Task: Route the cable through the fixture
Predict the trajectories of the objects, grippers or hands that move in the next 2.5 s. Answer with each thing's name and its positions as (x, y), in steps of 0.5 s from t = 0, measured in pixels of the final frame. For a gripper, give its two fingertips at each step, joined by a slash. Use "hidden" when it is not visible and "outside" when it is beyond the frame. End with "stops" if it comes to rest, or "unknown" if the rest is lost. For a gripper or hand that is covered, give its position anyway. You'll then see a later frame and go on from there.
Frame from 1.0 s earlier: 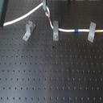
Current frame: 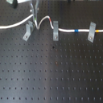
white cable with colored bands: (47, 23) (49, 23) (50, 23) stops
robot gripper: (34, 22)/(36, 22) (28, 22)/(30, 22) (26, 23)/(28, 23) (26, 23)/(28, 22) (26, 23)/(28, 22) (26, 24)/(28, 23)

